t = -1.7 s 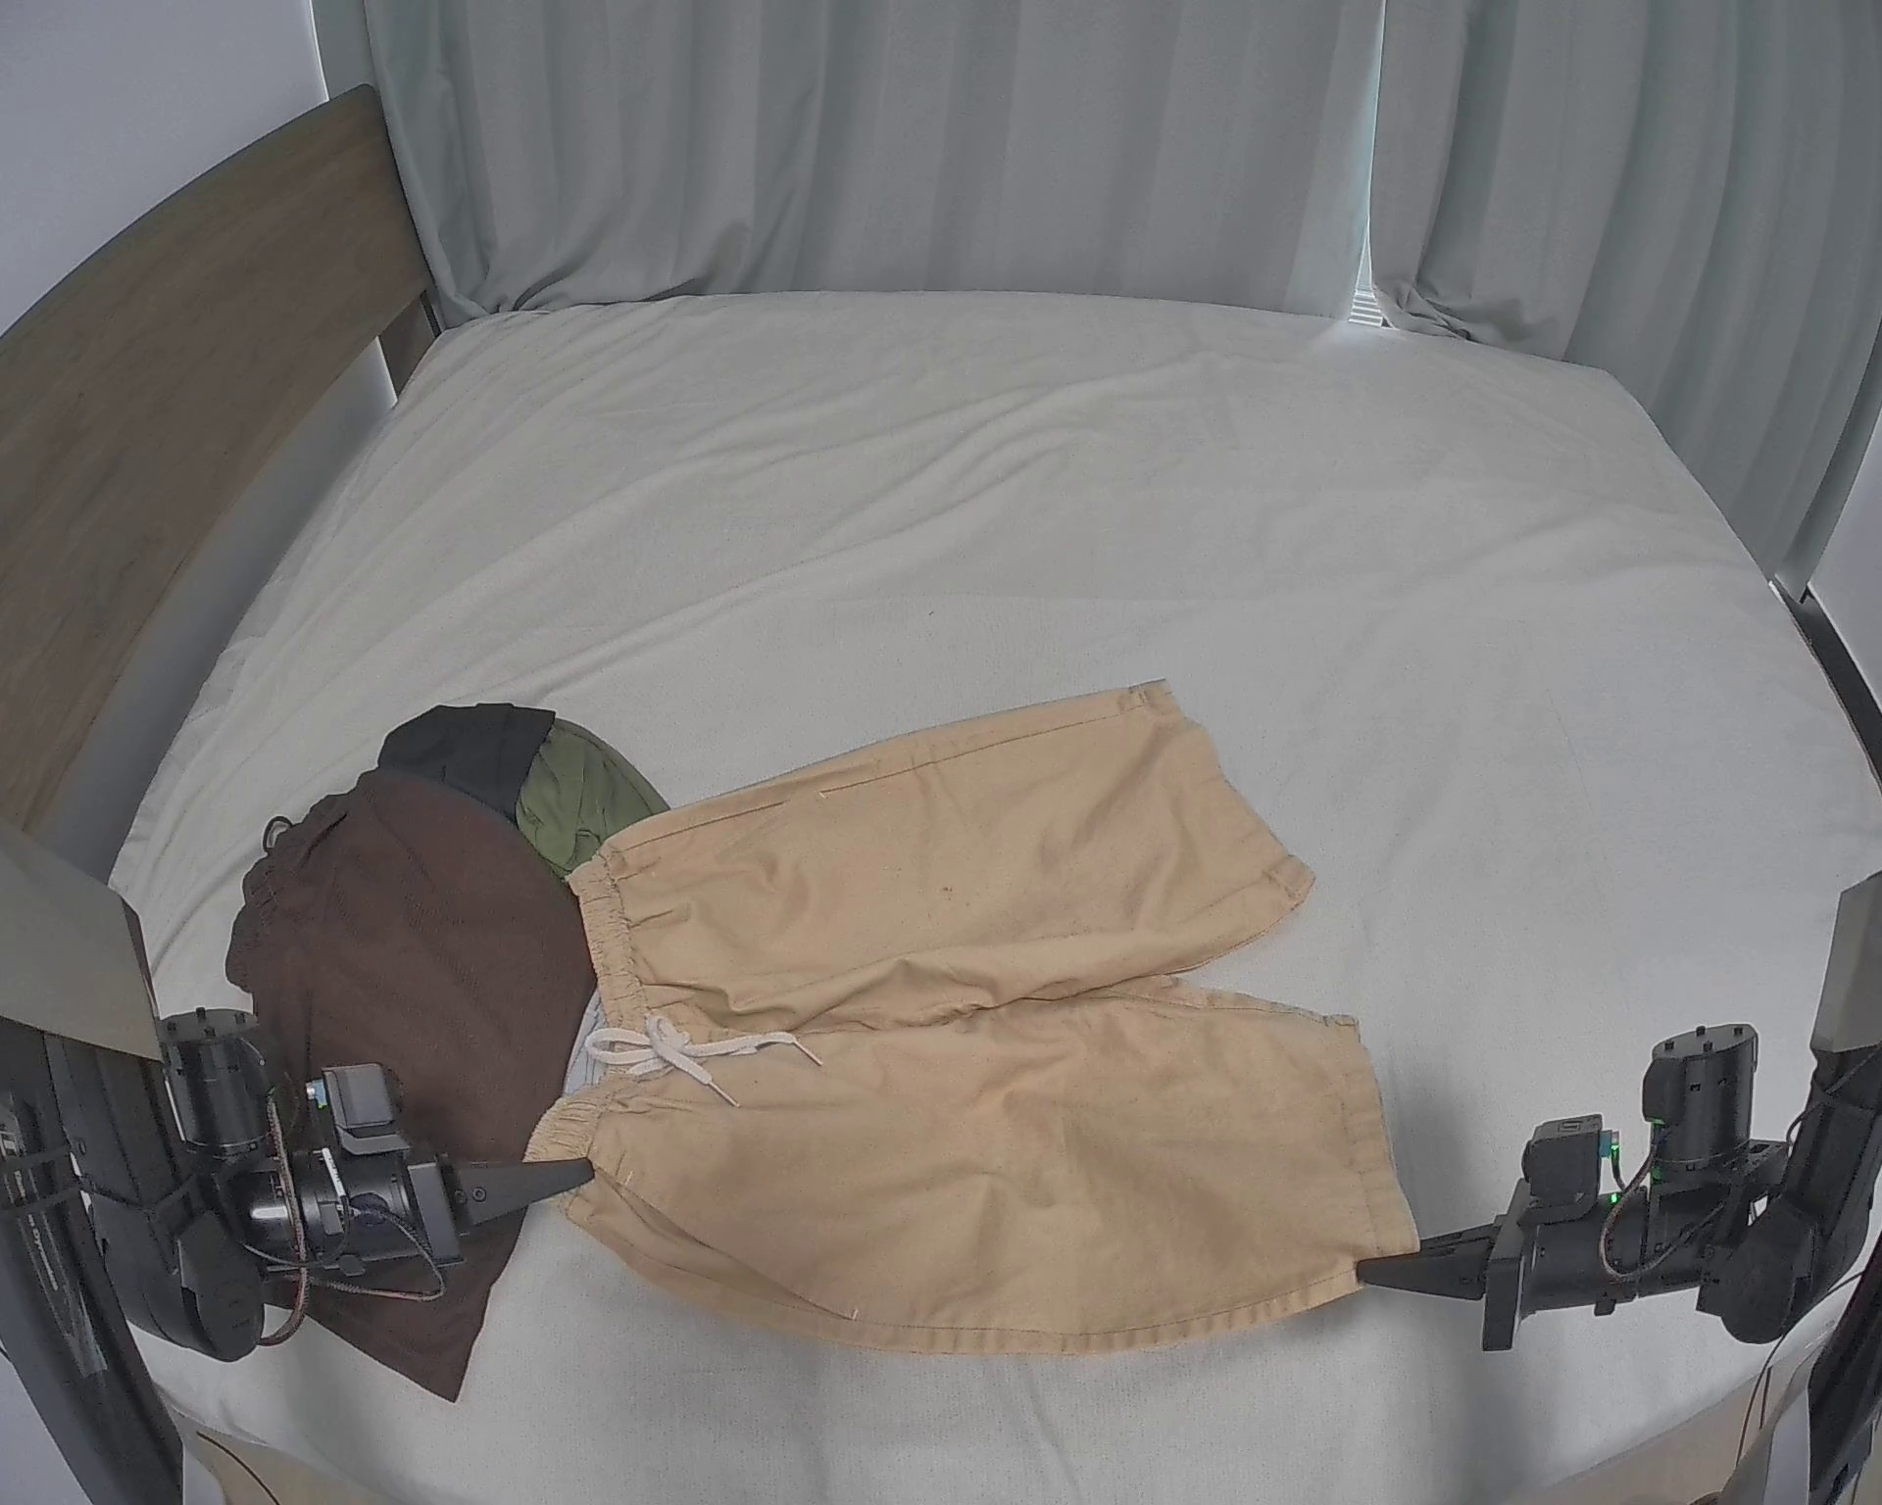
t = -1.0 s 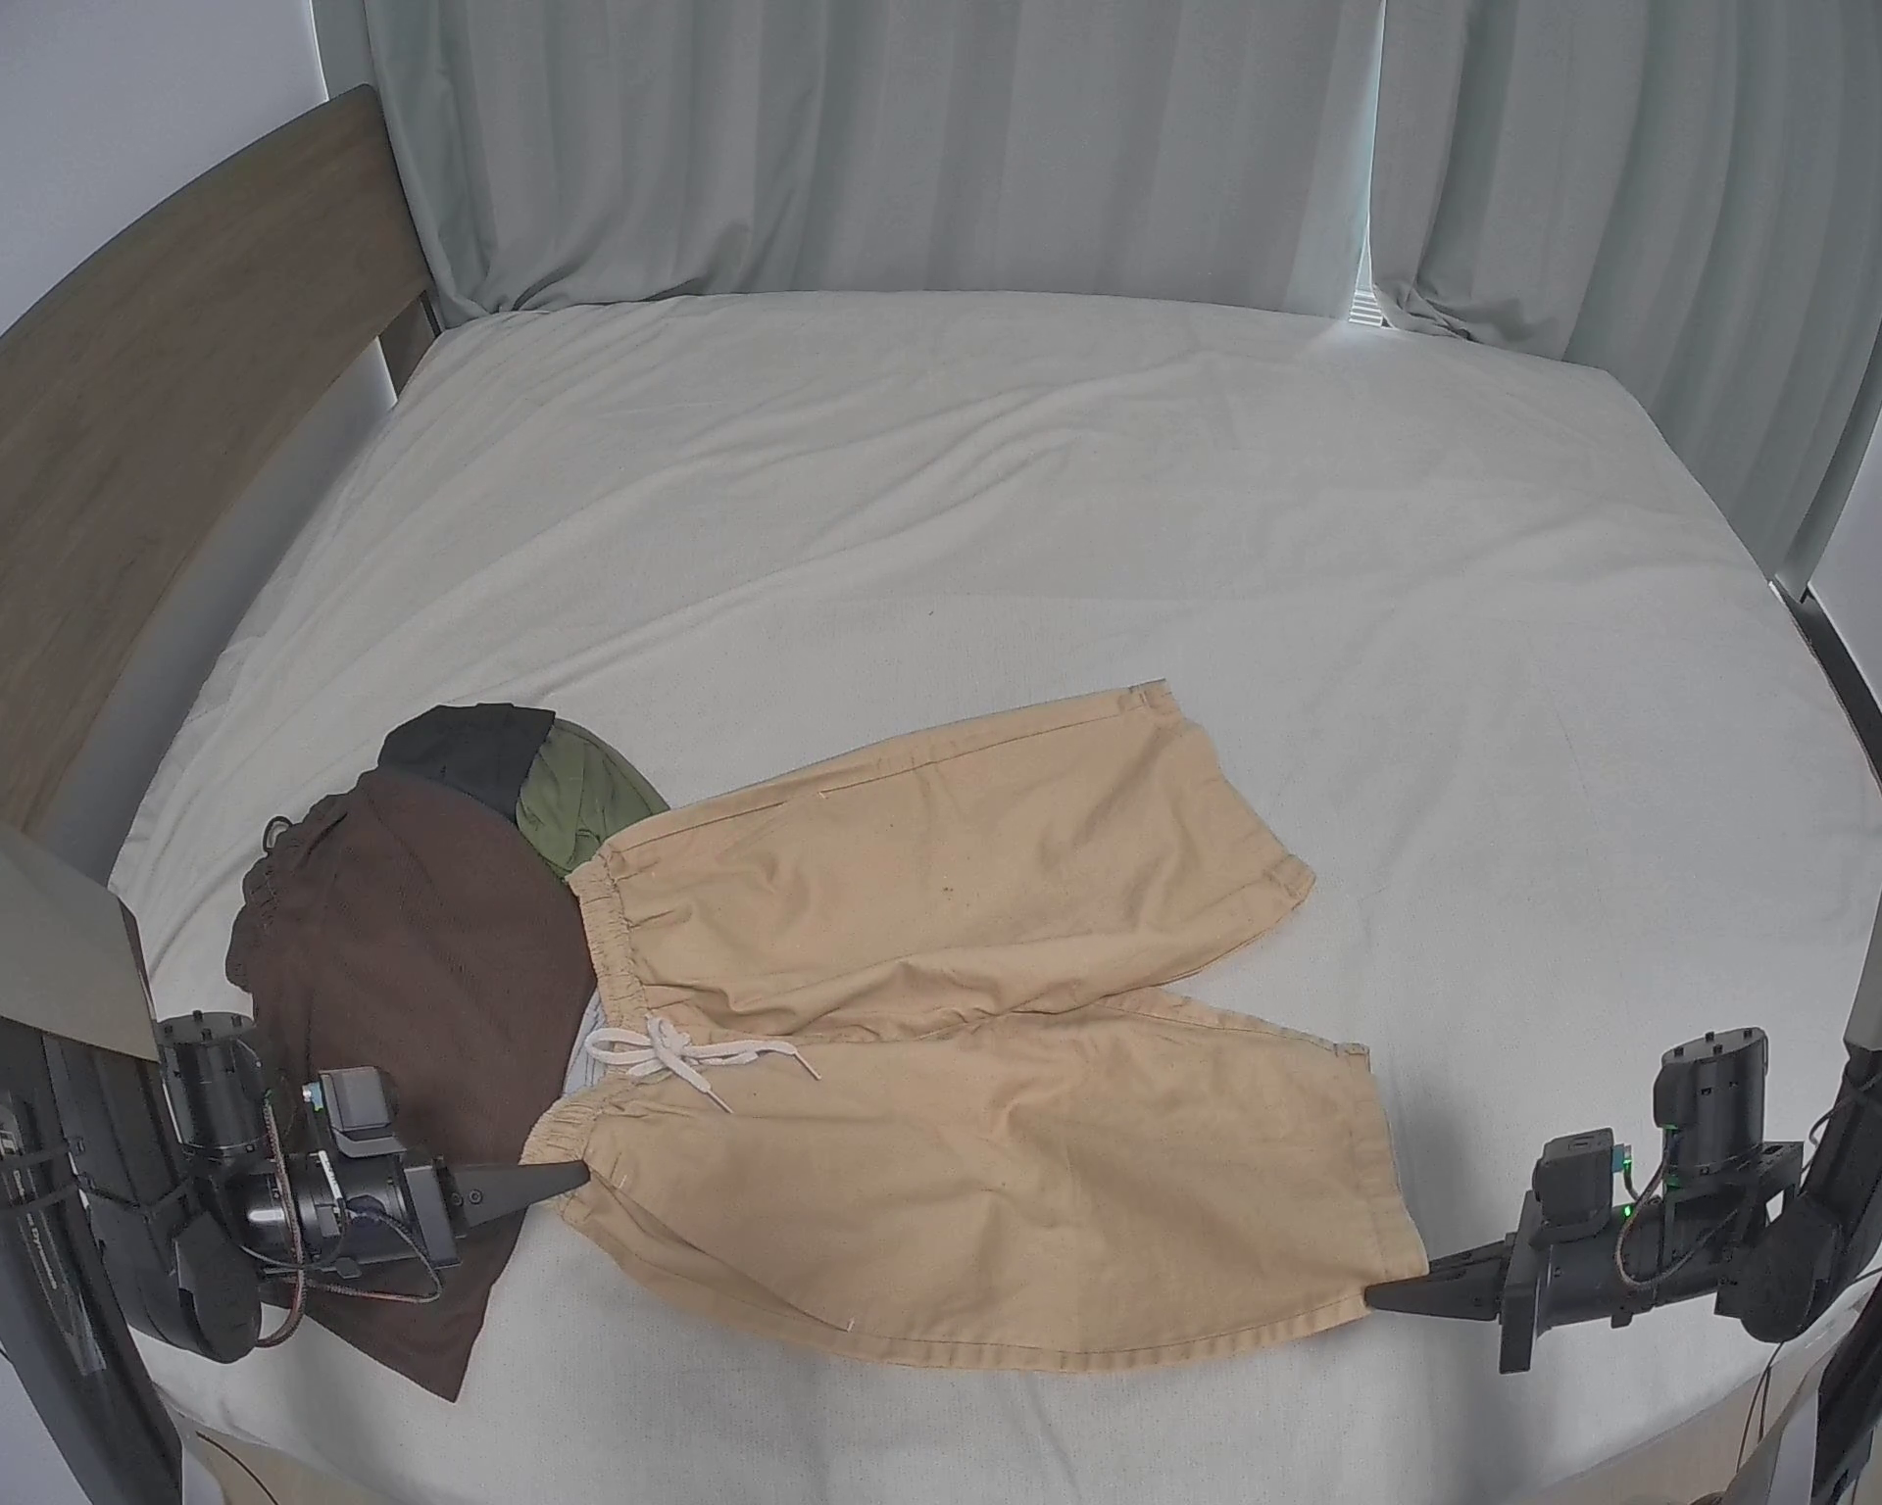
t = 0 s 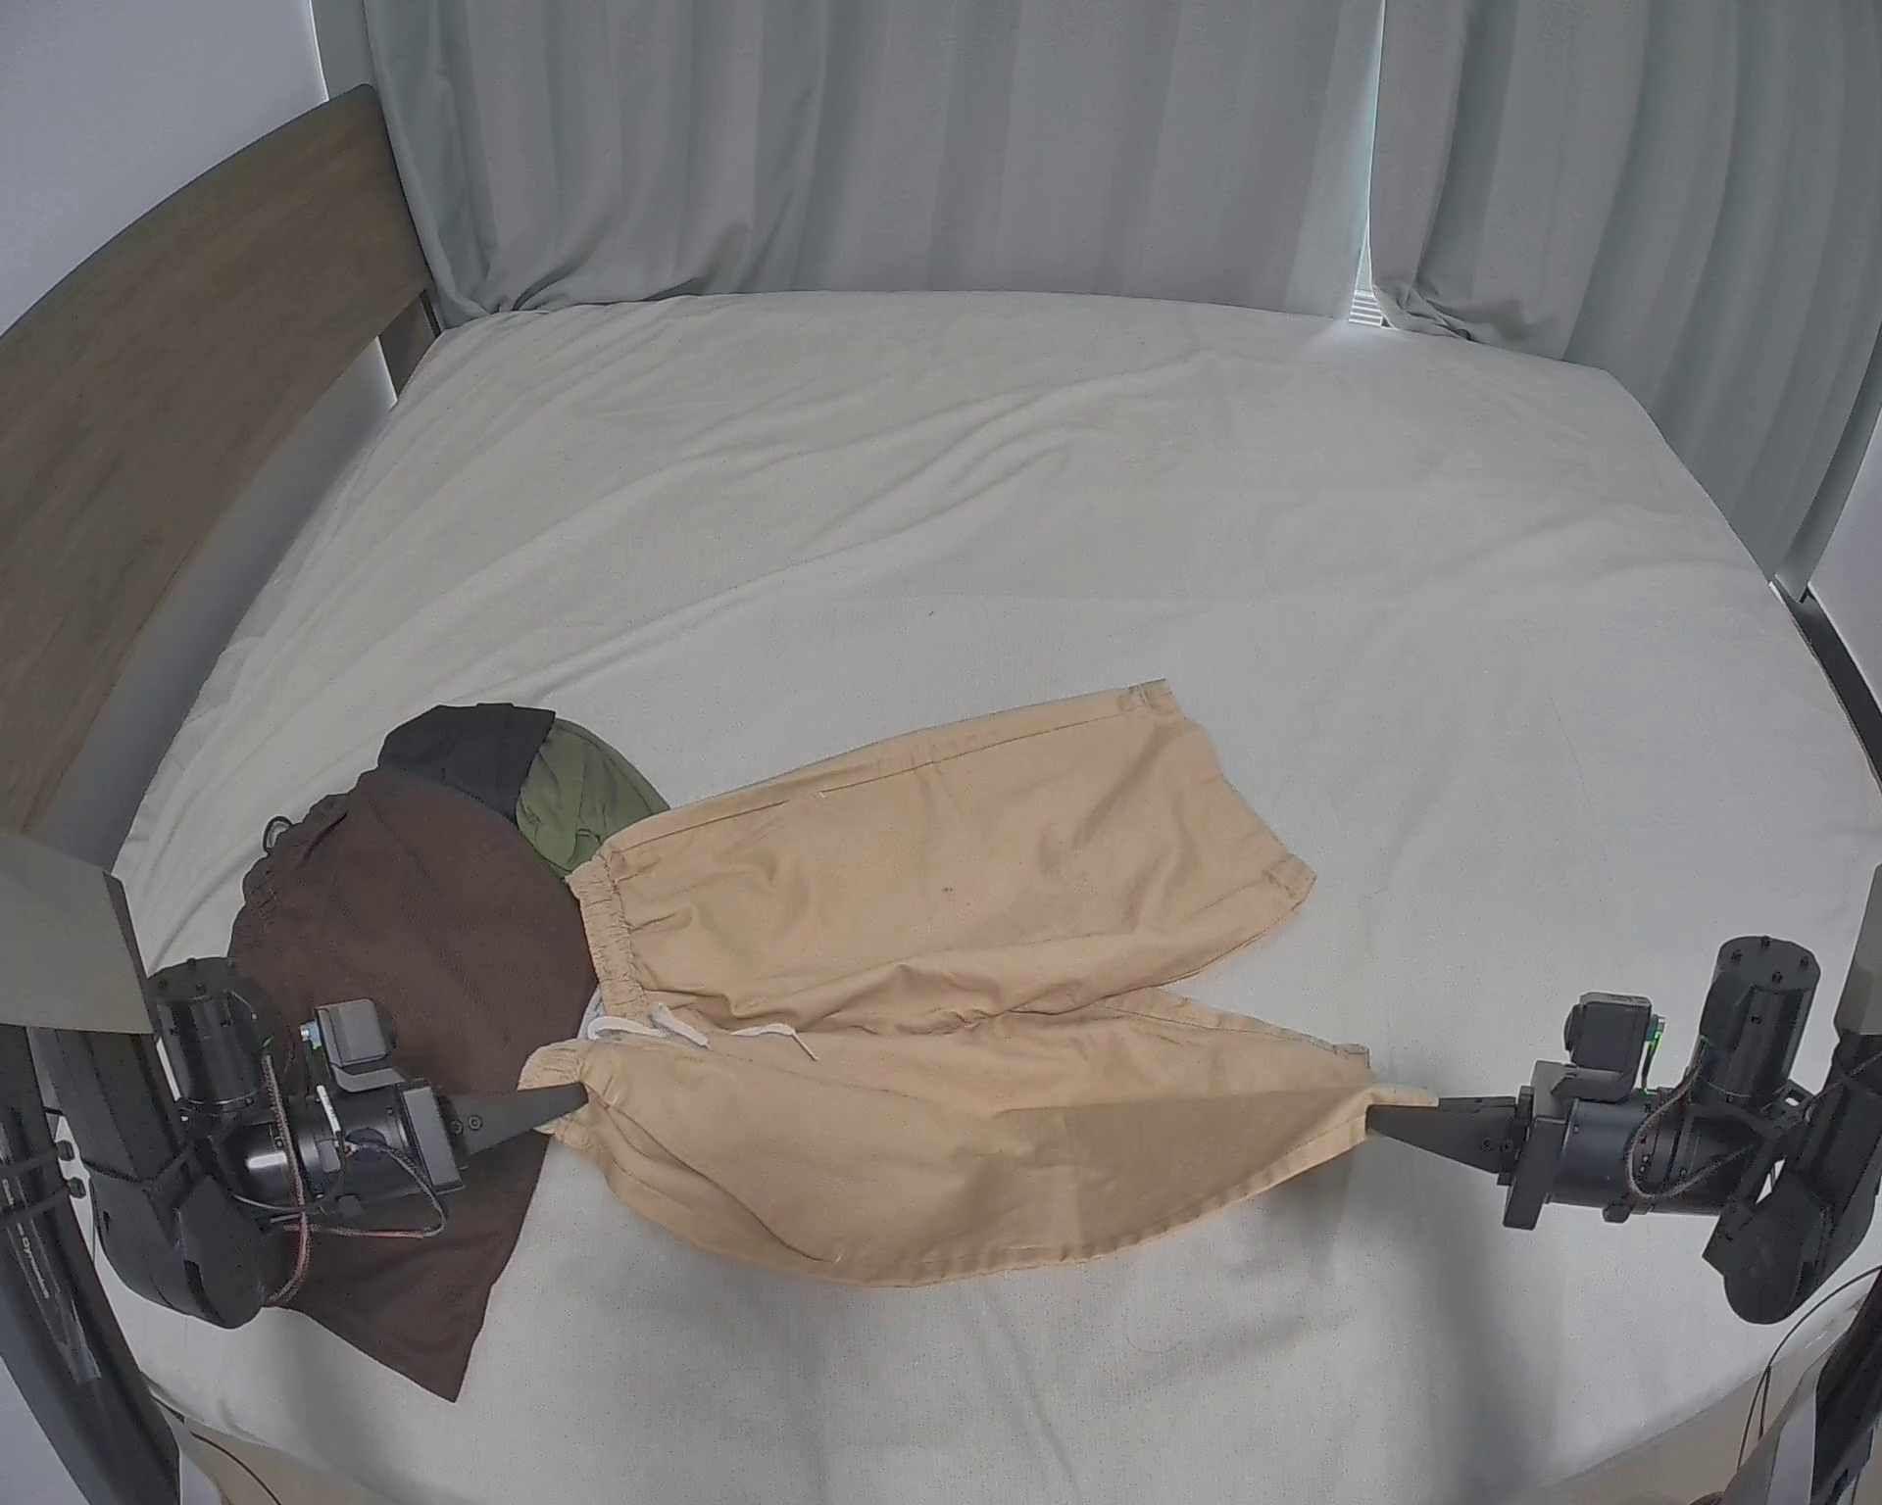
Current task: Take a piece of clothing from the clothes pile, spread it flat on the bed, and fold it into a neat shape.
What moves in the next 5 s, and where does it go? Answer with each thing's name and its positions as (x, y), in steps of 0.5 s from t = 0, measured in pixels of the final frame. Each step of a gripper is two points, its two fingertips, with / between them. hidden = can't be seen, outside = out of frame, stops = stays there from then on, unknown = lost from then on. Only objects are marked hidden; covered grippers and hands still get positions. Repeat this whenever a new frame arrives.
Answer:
tan drawstring shorts: (962, 996) (952, 969) (954, 951) (974, 926) (991, 903) (993, 890) (988, 884) (979, 883) (969, 882) stops
robot's left gripper: (579, 1097)/(582, 1097) (582, 1063)/(585, 1063) (580, 1051)/(583, 1050) (574, 1027)/(577, 1026) (571, 1013)/(574, 1012) (558, 964)/(562, 961) (558, 944)/(561, 940) (555, 921)/(558, 918) (585, 923)/(589, 919) (589, 907)/(593, 903) (581, 912)/(606, 884)
robot's right gripper: (1372, 1111)/(1374, 1107) (1369, 1023)/(1372, 1021) (1373, 961)/(1376, 960) (1369, 864)/(1372, 864) (1354, 774)/(1357, 775) (1330, 725)/(1332, 726) (1298, 683)/(1300, 685) (1267, 654)/(1269, 656) (1244, 679)/(1247, 681) (1227, 682)/(1230, 683) (1216, 672)/(1228, 680)

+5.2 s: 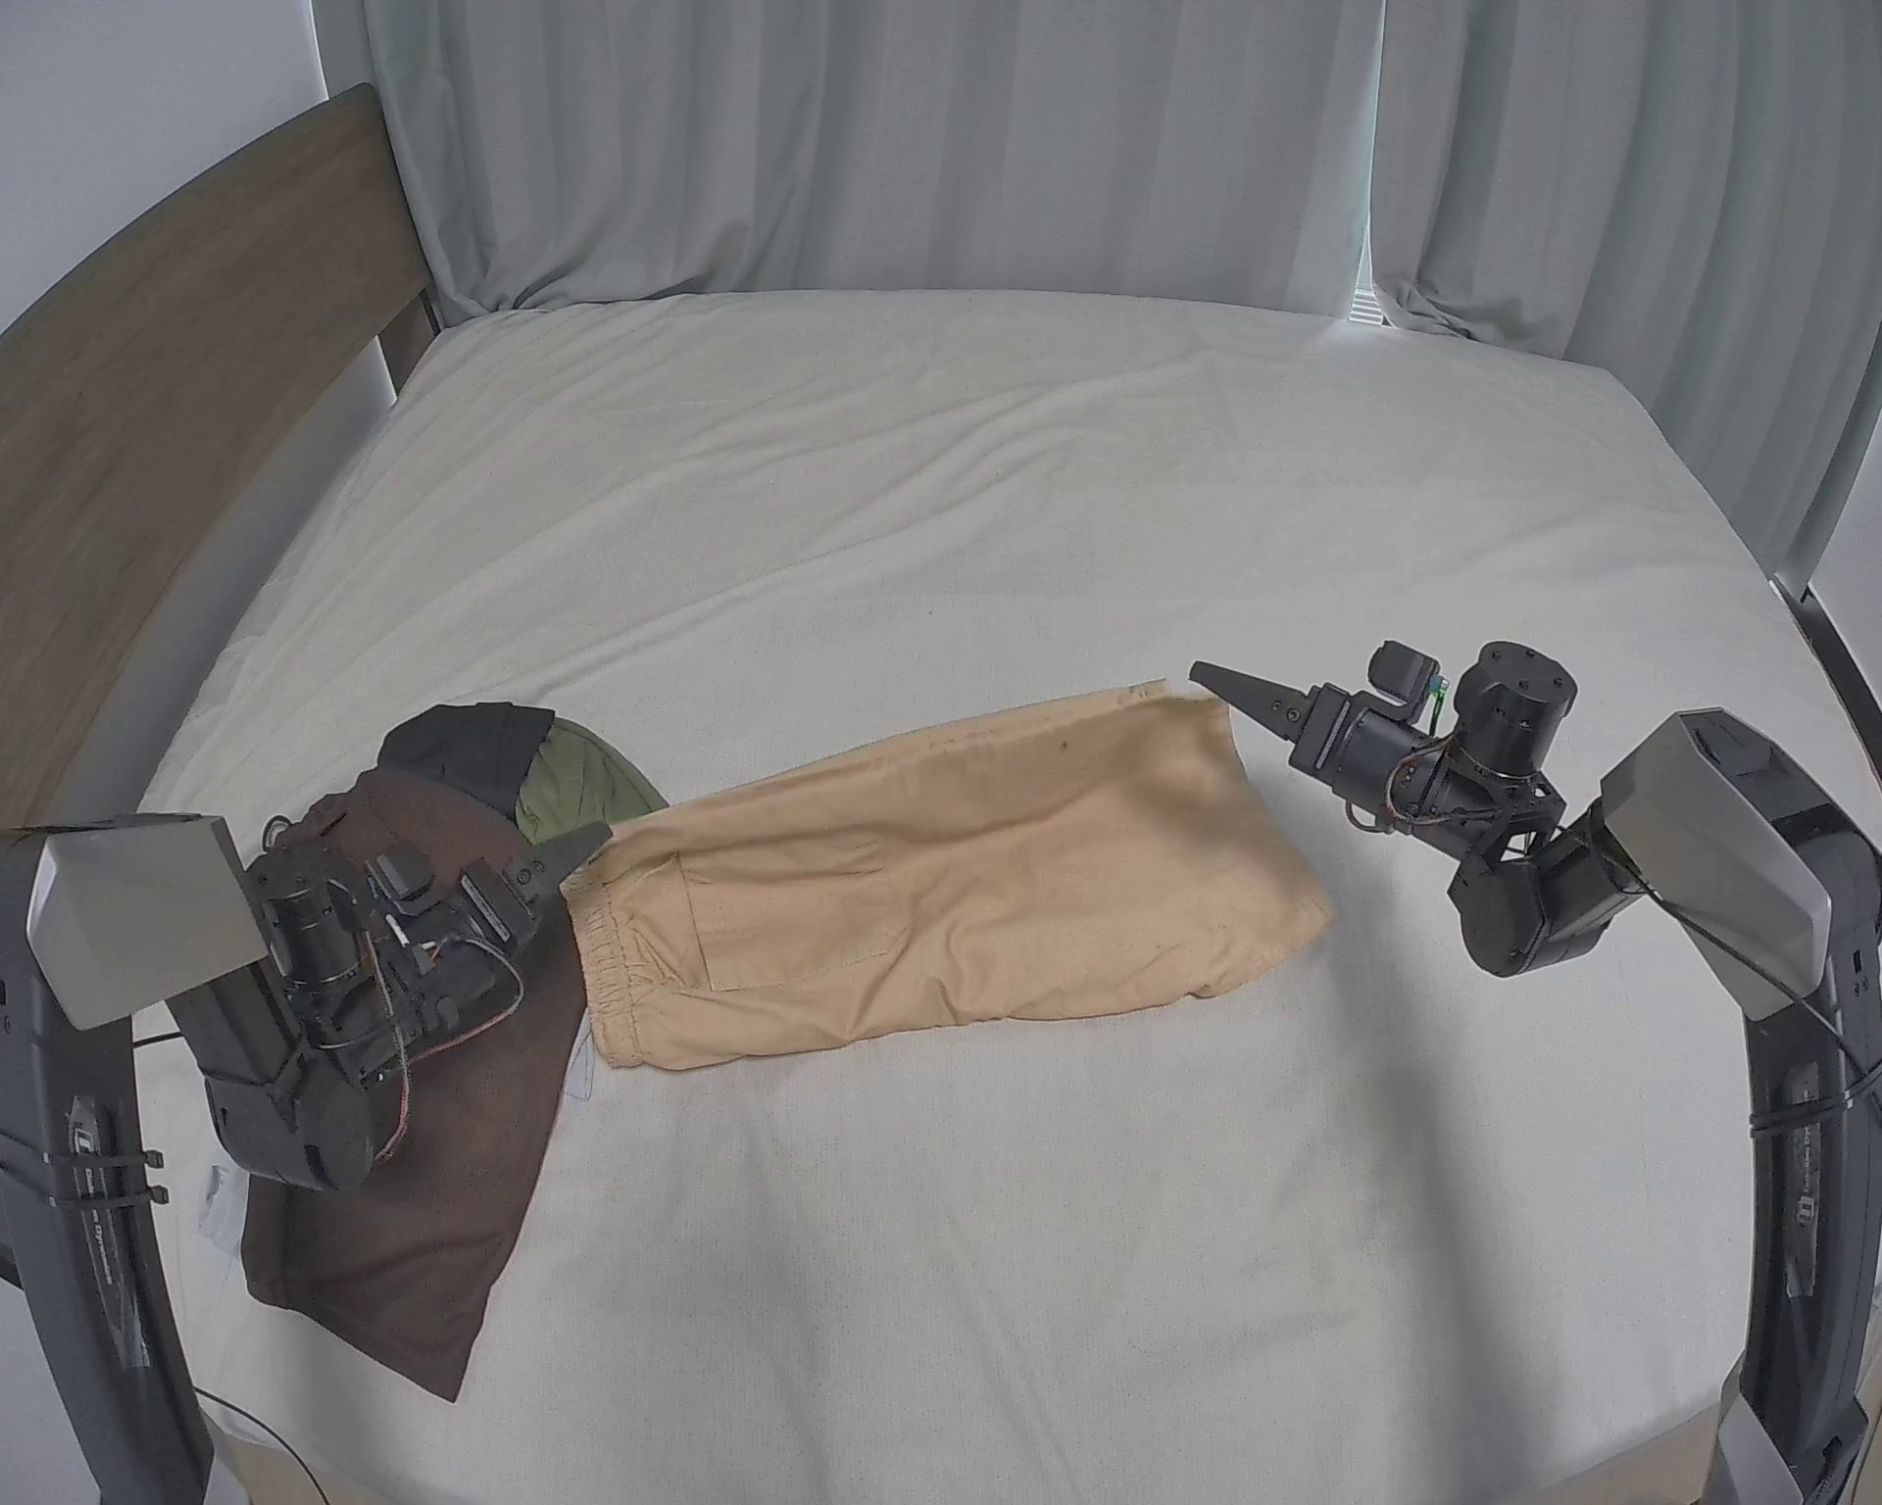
robot's left gripper: (561, 900)/(606, 837) (546, 872)/(590, 804) (544, 851)/(588, 783) (568, 849)/(619, 786) (599, 869)/(670, 834) (597, 878)/(681, 863) (587, 870)/(686, 883) stops
robot's right gripper: (1198, 668)/(1239, 692) (1196, 677)/(1242, 701) (1165, 730)/(1224, 749) (1086, 788)/(1175, 795) (1082, 856)/(1181, 860) (1107, 928)/(1207, 934) (1131, 976)/(1228, 984) (1115, 962)/(1205, 987) (1069, 929)/(1150, 966) (1057, 934)/(1140, 970) (1102, 964)/(1108, 966)

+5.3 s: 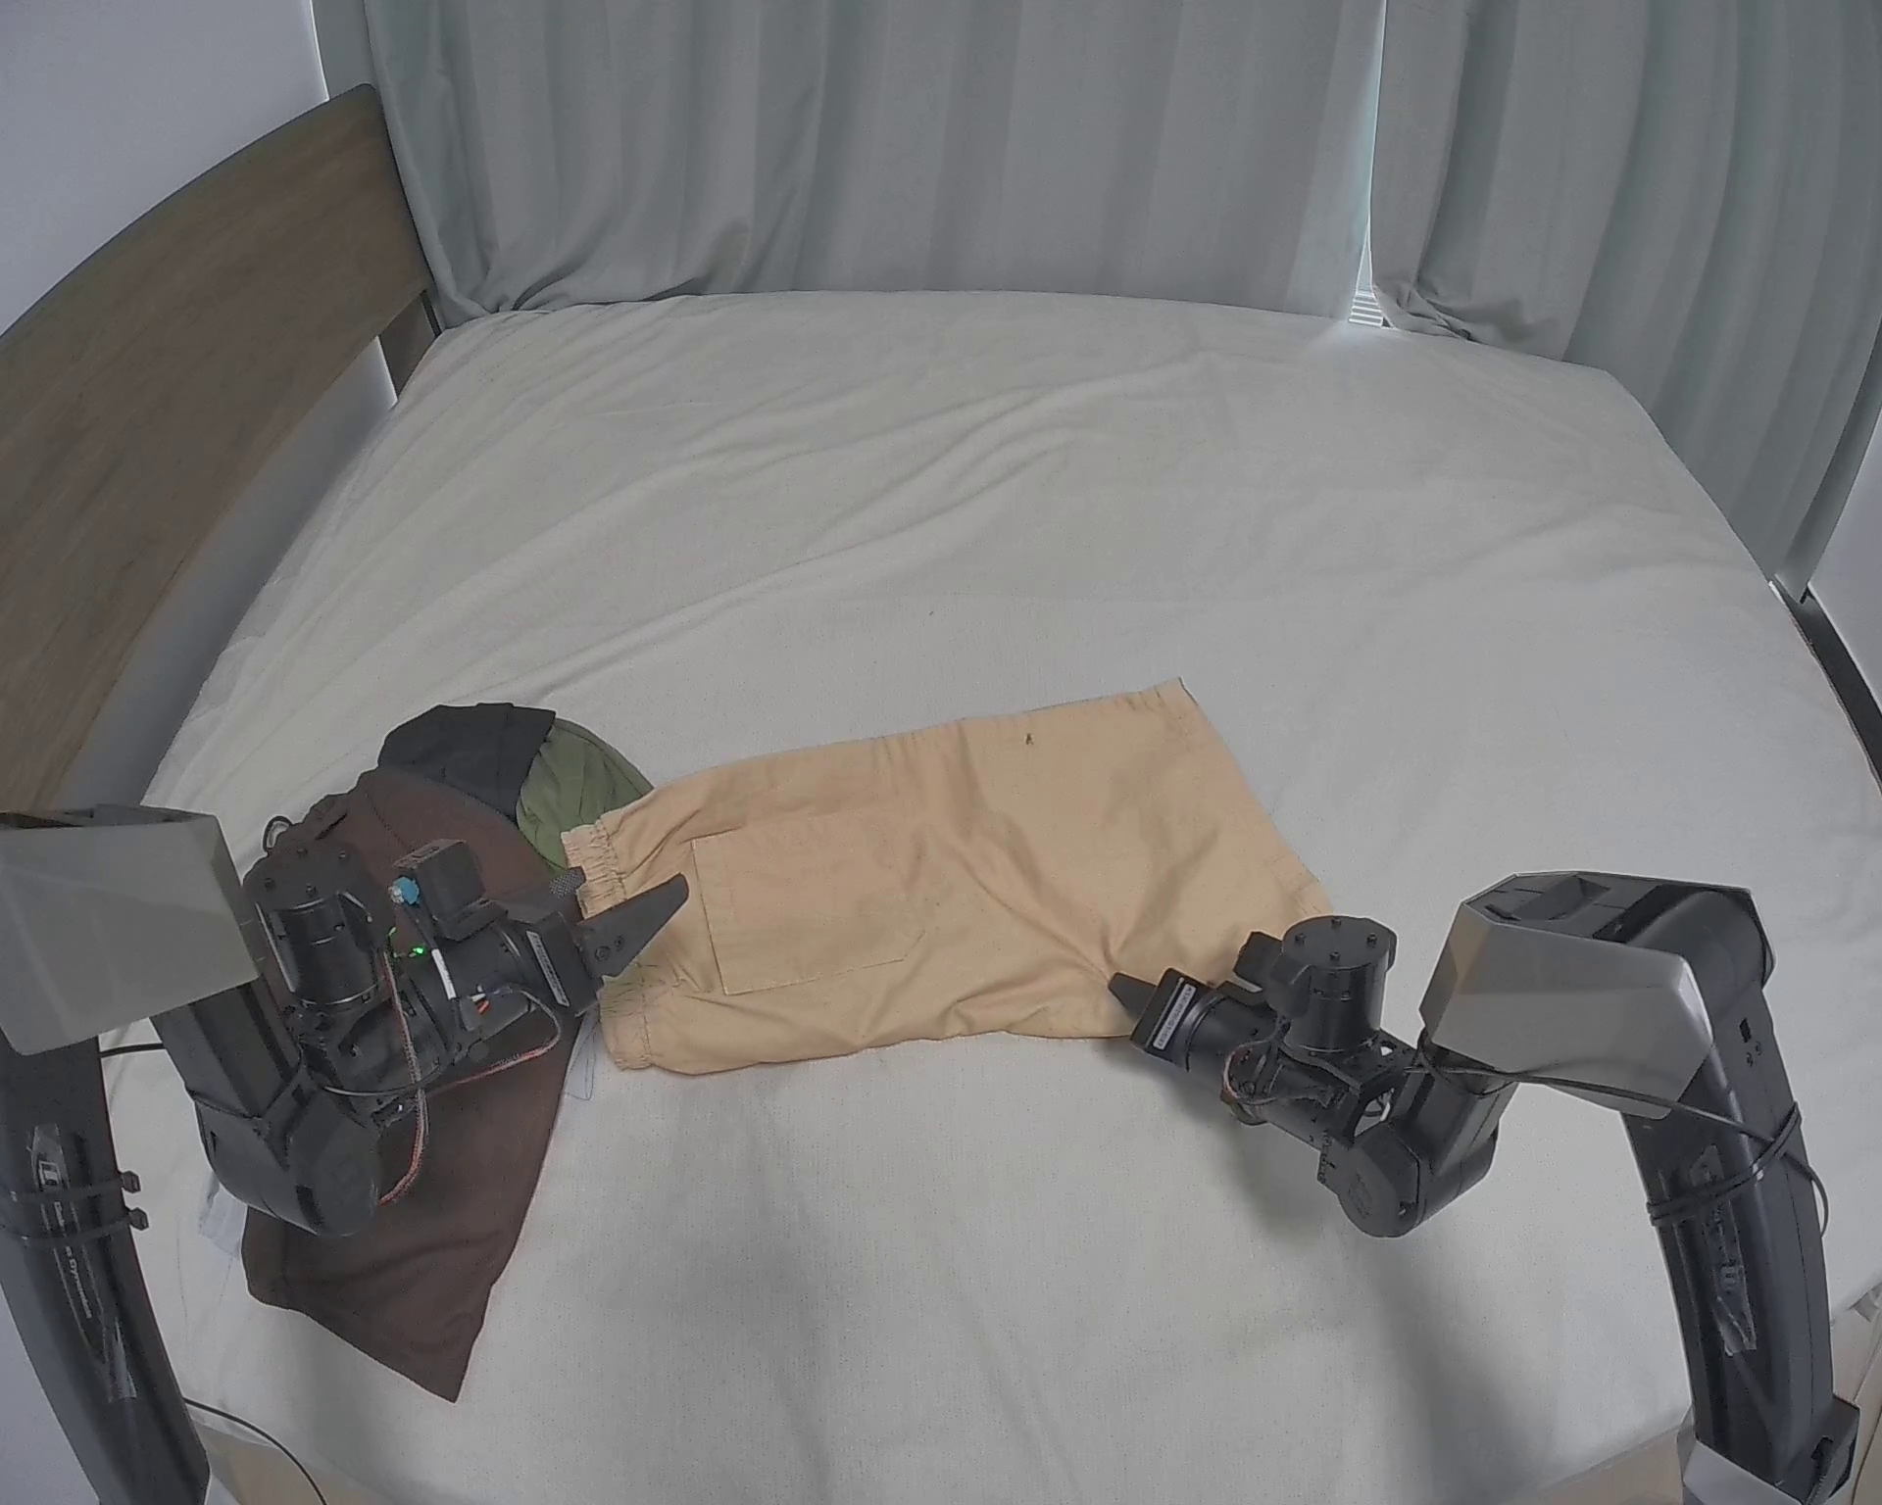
tan drawstring shorts: (959, 891) (999, 945) (1038, 995) (1062, 1023) stops
robot's left gripper: (585, 878)/(683, 890) (588, 887)/(686, 899) (594, 893)/(691, 905) (616, 905)/(710, 921) (615, 891)/(709, 908) (618, 908)/(710, 930) (619, 911)/(710, 935) (618, 915)/(696, 902) (628, 960)/(703, 937) (643, 1006)/(719, 984) (660, 1029)/(740, 1005)
robot's right gripper: (1123, 982)/(1128, 984) (1171, 1031)/(1177, 1033) (1230, 1109)/(1236, 1111) (1222, 1138)/(1246, 1145) (1156, 1246)/(1257, 1240) (1118, 1145)/(1211, 1130) (1218, 993)/(1288, 981) (1266, 941)/(1332, 936) (1269, 942)/(1335, 937) (1271, 953)/(1337, 947) (1262, 966)/(1330, 960)

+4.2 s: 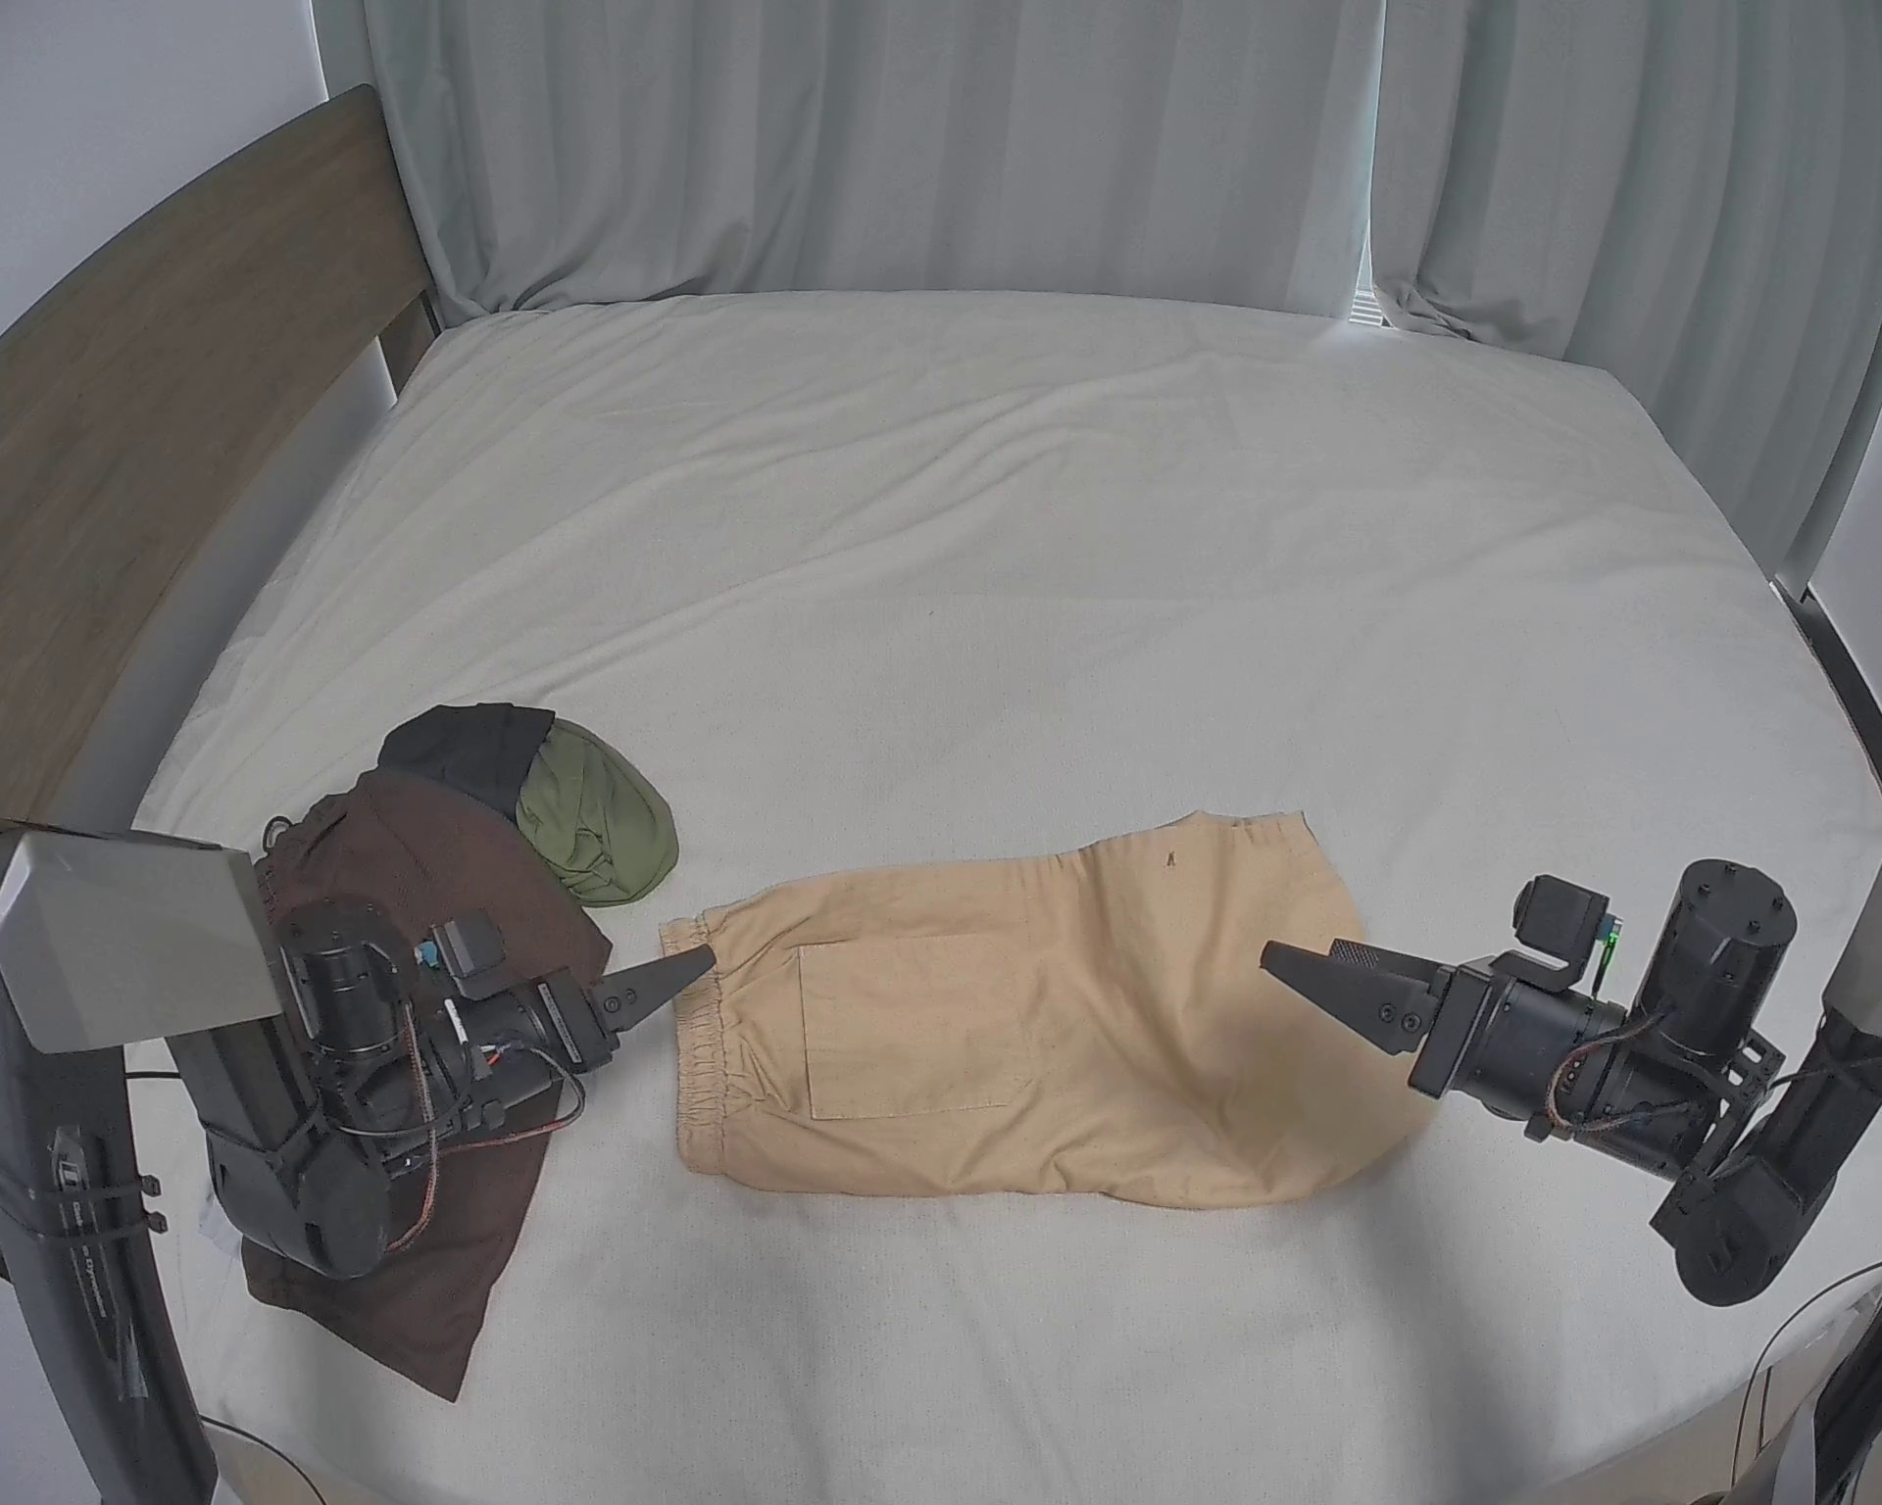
tan drawstring shorts: (1062, 1023) (1062, 1023) (1062, 1023) (1062, 1023) (1062, 1023) (1046, 1018) (1019, 1009) (989, 1002) (955, 1001) (915, 1005) (882, 1005)
robot's left gripper: (635, 982)/(710, 960) (641, 1009)/(721, 985) (673, 1041)/(754, 1019) (713, 1058)/(791, 1030) (727, 1059)/(807, 1031) (755, 1056)/(765, 1052) (725, 1017)/(735, 1014) (668, 979)/(676, 975) (635, 965)/(642, 961) (587, 966)/(593, 962) (552, 956)/(557, 952)
robot's right gripper: (1270, 949)/(1336, 943) (1268, 958)/(1335, 952) (1260, 969)/(1329, 963) (1253, 981)/(1323, 973) (1251, 984)/(1321, 975) (1249, 989)/(1320, 981) (1248, 995)/(1320, 988) stops

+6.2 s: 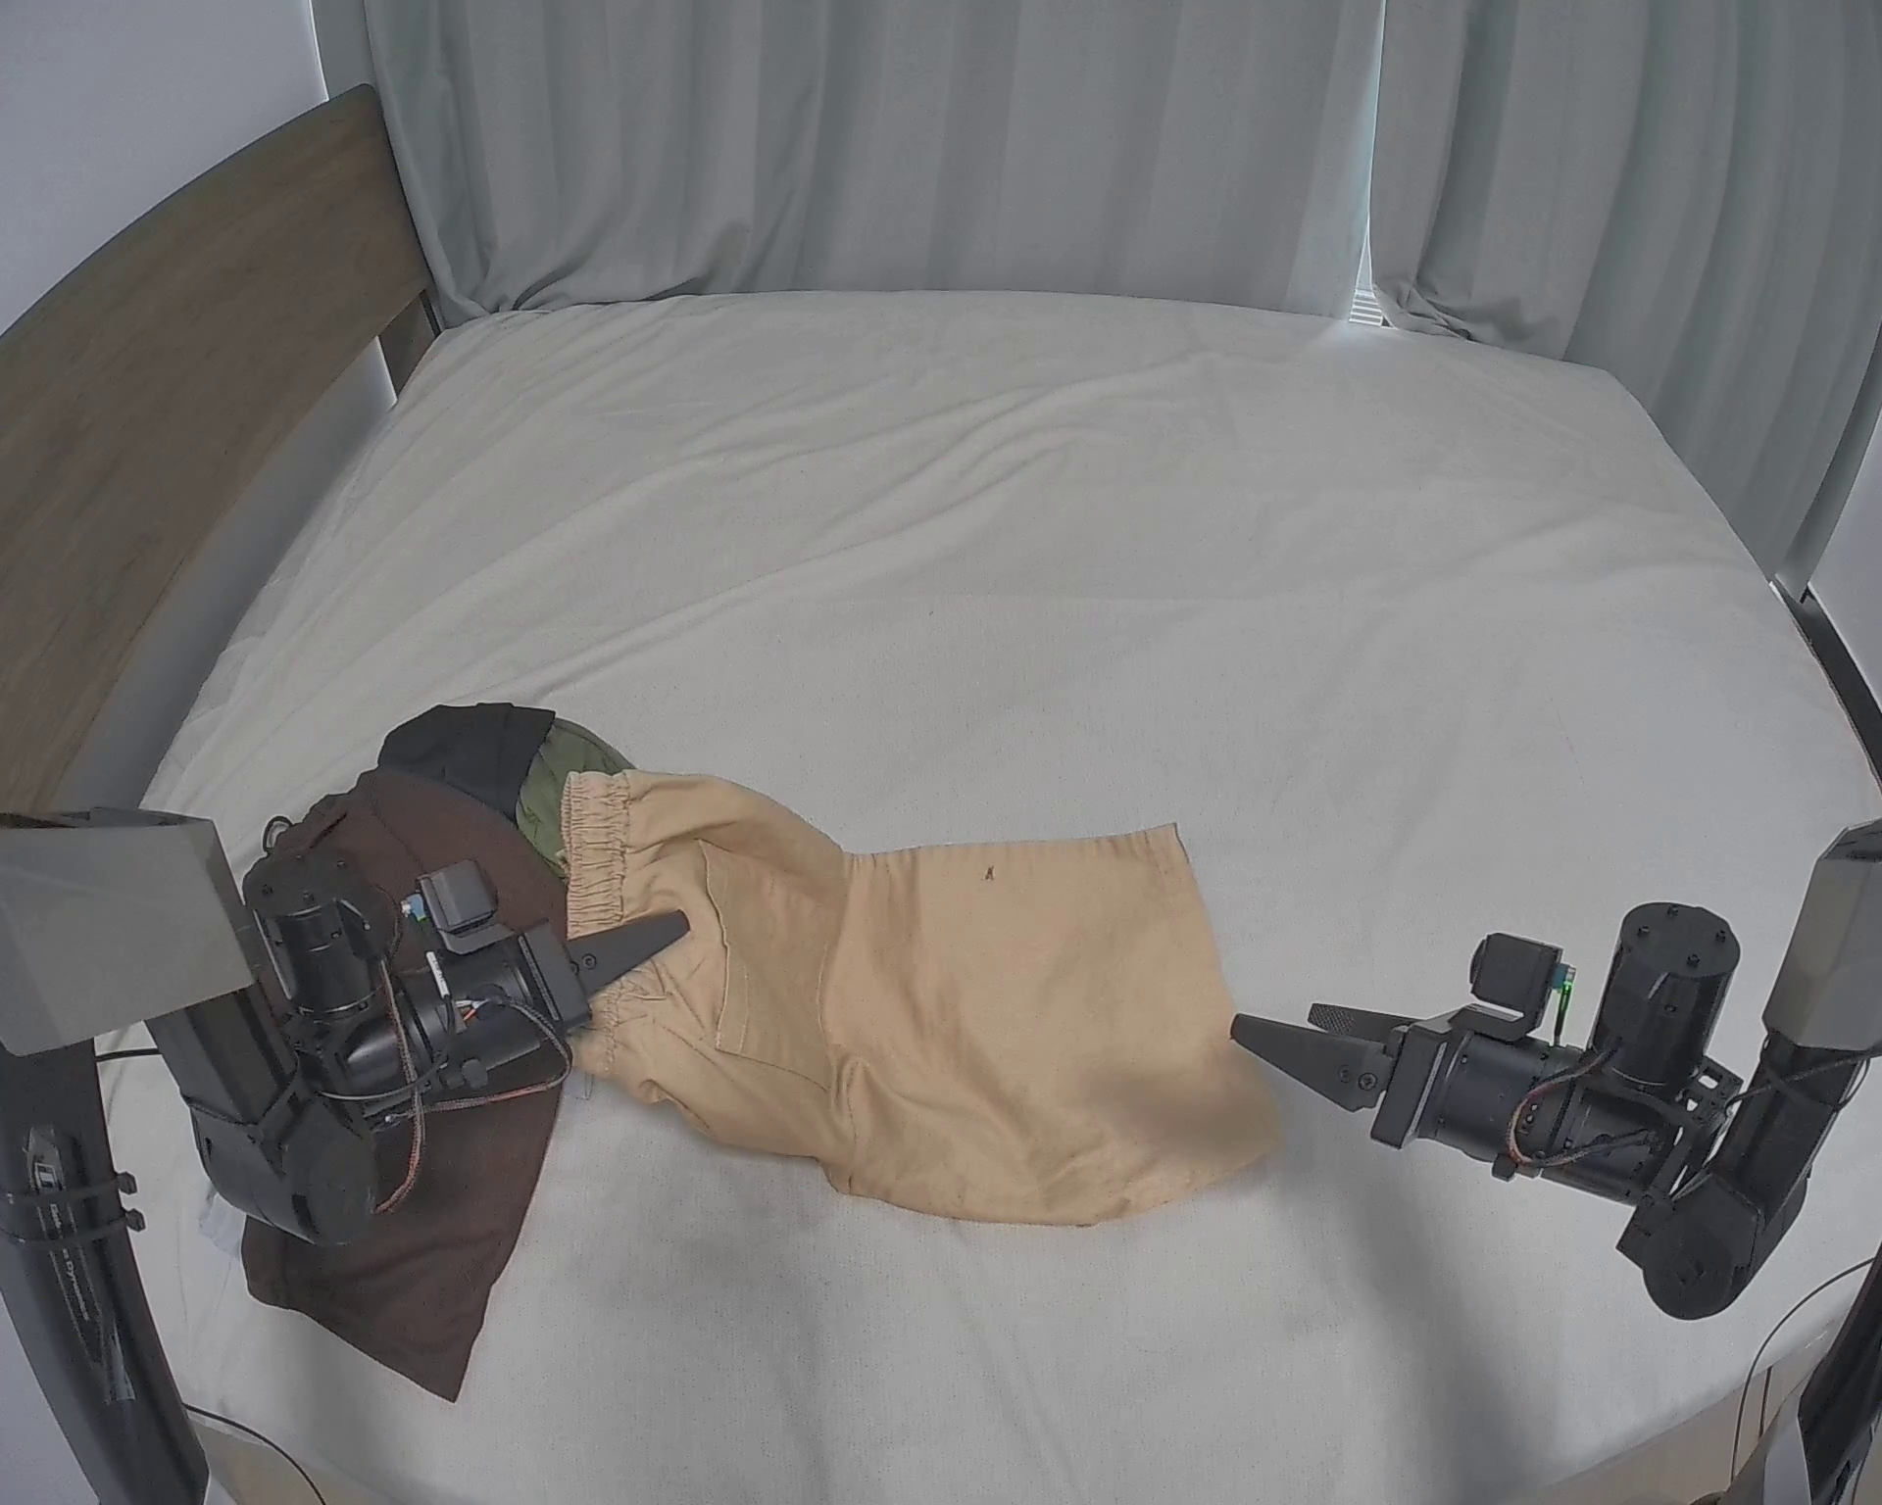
tan drawstring shorts: (920, 999) (953, 999) (985, 999) (1005, 999) (1020, 996) (1043, 1004) (1052, 1015) stops
robot's left gripper: (679, 930)/(686, 927) (746, 885)/(754, 881) (827, 894)/(835, 891) (885, 899)/(895, 896) (949, 904)/(959, 900) (1018, 912)/(1027, 909) (1061, 959)/(1071, 955) (1037, 974)/(1098, 952) (1002, 969)/(1084, 948) (847, 911)/(942, 922) (629, 850)/(729, 926)
robot's right gripper: (1238, 1021)/(1314, 1008) (1240, 1021)/(1317, 1003) (1241, 1017)/(1318, 999) (1239, 1016)/(1317, 998) (1240, 1012)/(1317, 994) (1248, 988)/(1324, 973) (1255, 974)/(1331, 962) (1253, 977)/(1329, 964) (1250, 988)/(1326, 975) (1243, 1003)/(1320, 989) (1242, 1017)/(1320, 1001)

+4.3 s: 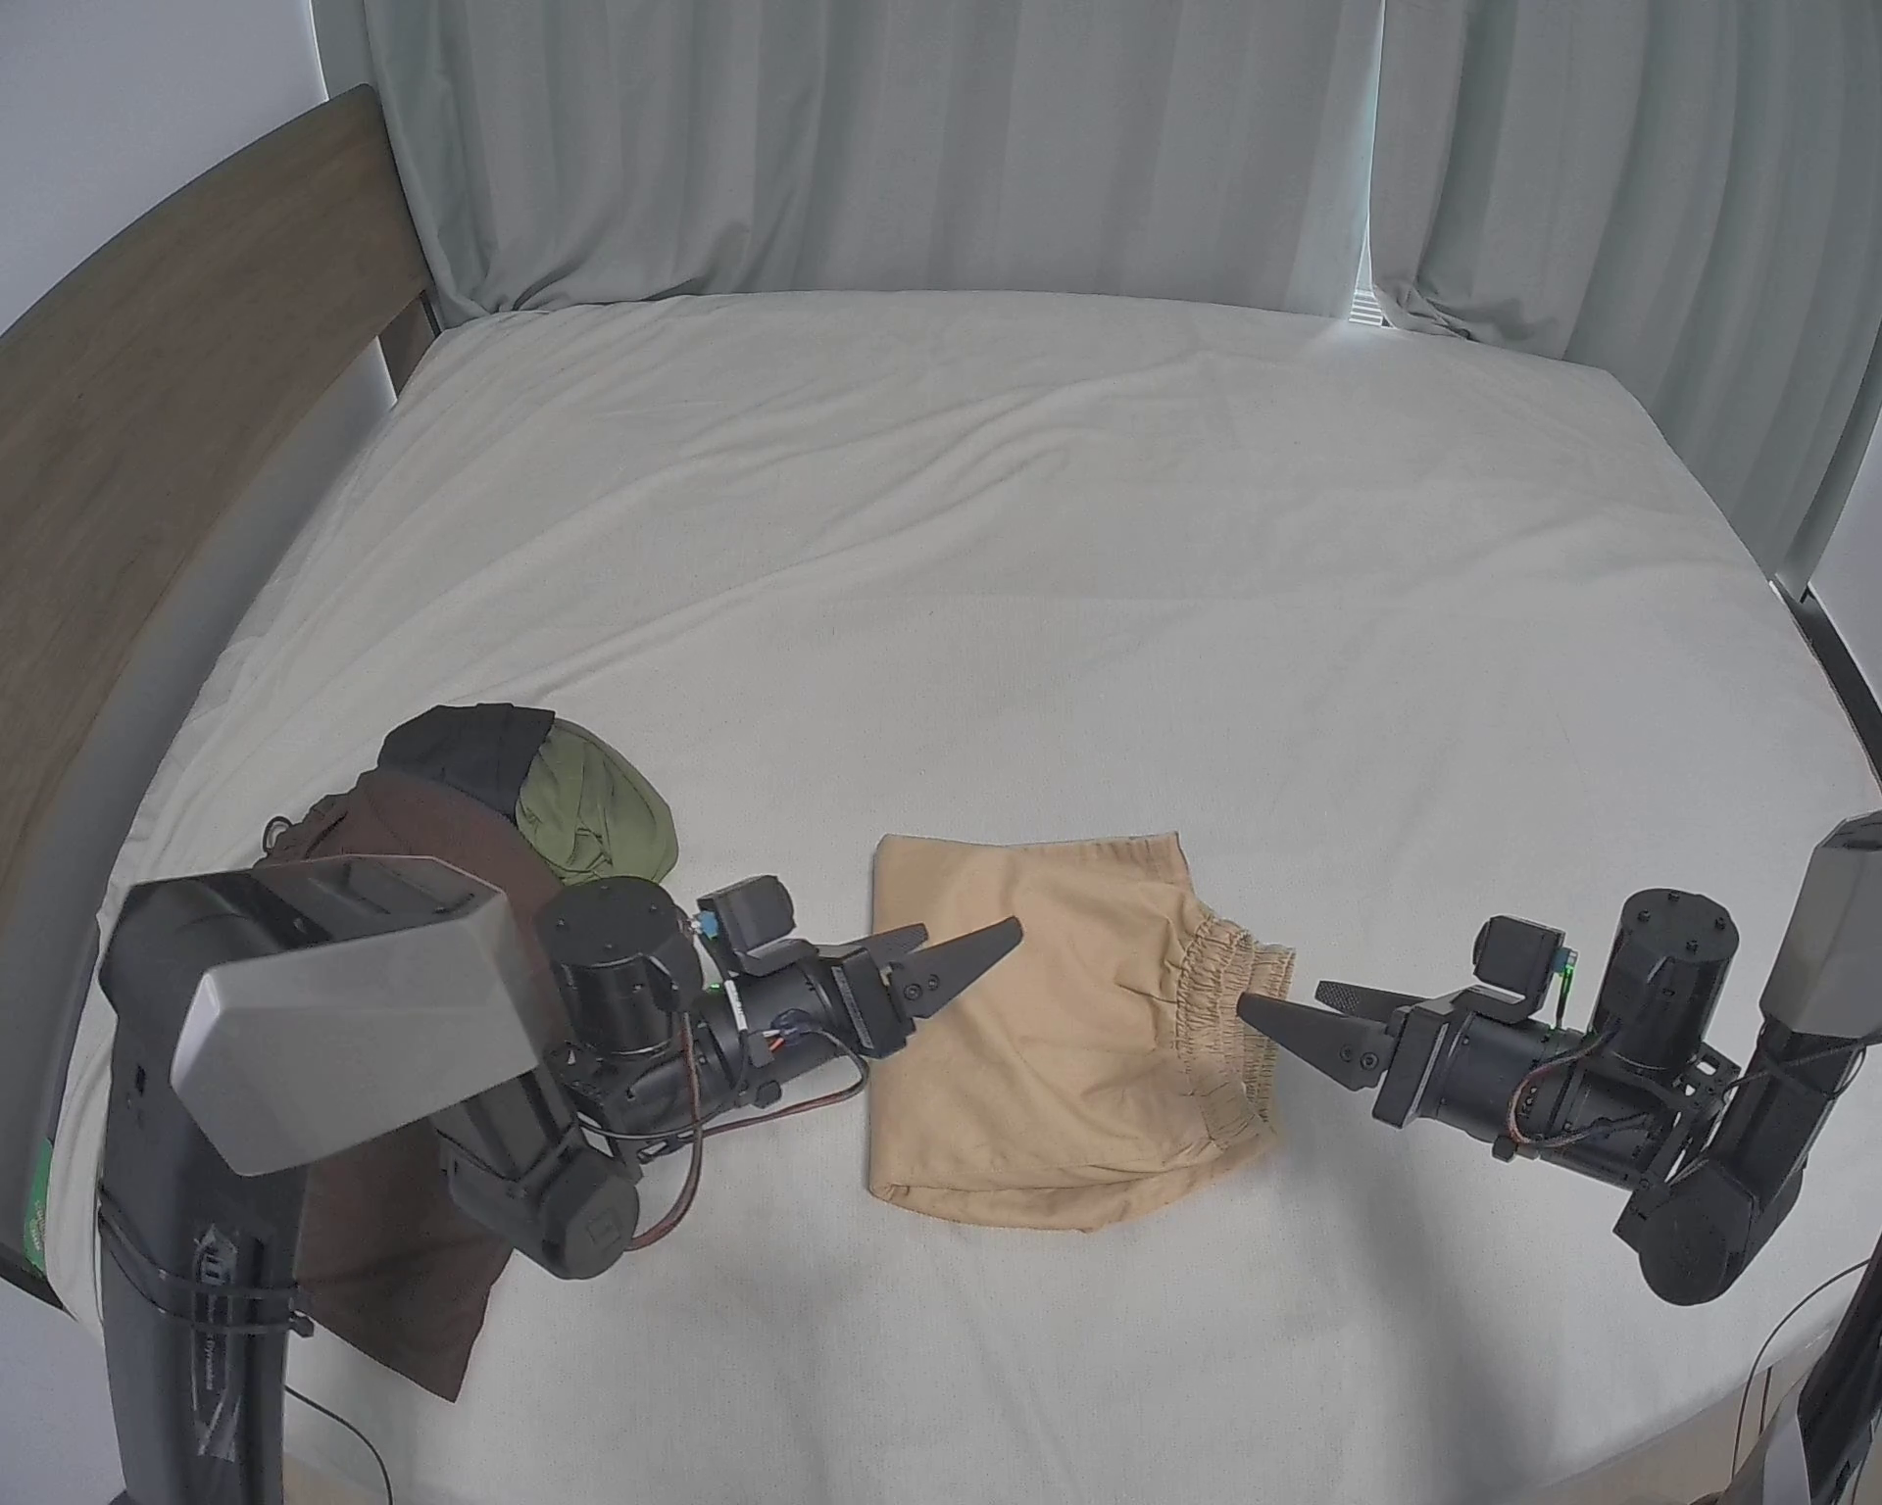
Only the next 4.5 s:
robot's left gripper: (922, 934)/(1014, 933) (712, 872)/(814, 922) (556, 842)/(645, 933) (503, 850)/(588, 955) (497, 862)/(582, 967) (499, 873)/(583, 979) (505, 880)/(588, 989) (506, 885)/(589, 993) stops
robot's right gripper: (1245, 998)/(1321, 984) (1242, 1011)/(1320, 996) (1238, 1029)/(1316, 1012) (1227, 1059)/(1307, 1044) (1210, 1106)/(1292, 1097) (1192, 1118)/(1275, 1114) (1170, 1113)/(1251, 1116) (1137, 1098)/(1218, 1099) (1150, 1109)/(1179, 1110) (1148, 1106)/(1165, 1106)

